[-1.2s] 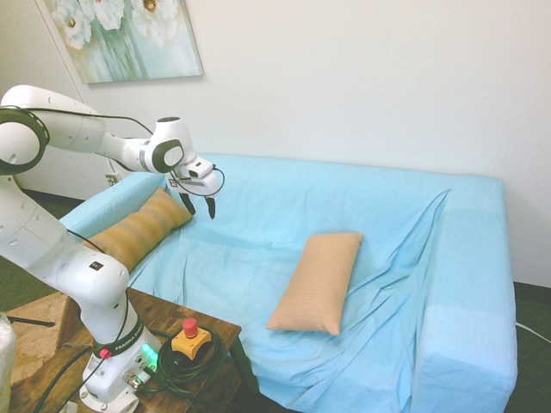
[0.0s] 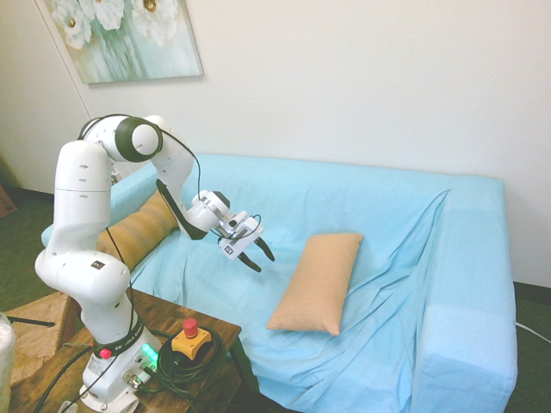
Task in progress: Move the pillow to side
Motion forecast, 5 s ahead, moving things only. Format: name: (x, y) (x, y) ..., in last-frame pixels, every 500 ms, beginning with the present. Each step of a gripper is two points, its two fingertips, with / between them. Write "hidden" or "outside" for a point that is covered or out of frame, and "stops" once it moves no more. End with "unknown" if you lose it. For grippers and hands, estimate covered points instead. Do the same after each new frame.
plain tan pillow: (319, 283) (319, 283) (319, 284) (322, 284) (323, 284) (325, 282) (333, 273) (343, 262) (344, 263) (356, 269) (371, 277)
gripper: (274, 258)/(262, 267) (290, 263)/(280, 277) (300, 271)/(292, 286) (305, 274)/(297, 289) (311, 273)/(304, 283) (311, 273)/(308, 276) (316, 267)/(316, 267) (332, 249)/(332, 249) (340, 252)/(340, 252) (353, 256)/(353, 256) (367, 269)/(367, 268)

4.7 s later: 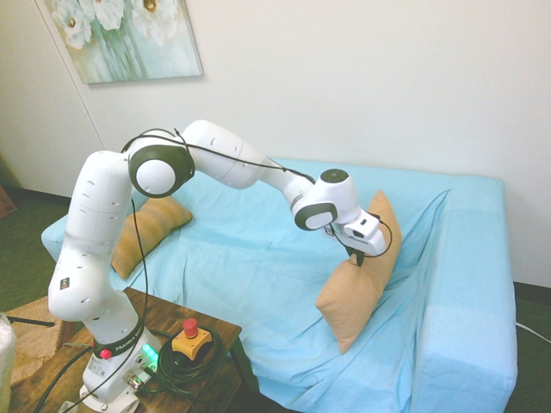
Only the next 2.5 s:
plain tan pillow: (362, 273) (377, 279) (392, 285) (402, 289) stops
gripper: (358, 264)/(358, 263) (375, 269)/(375, 269) (398, 275)/(398, 275) (416, 279)/(411, 276) (417, 256)/(403, 248) (359, 232)/(340, 224)

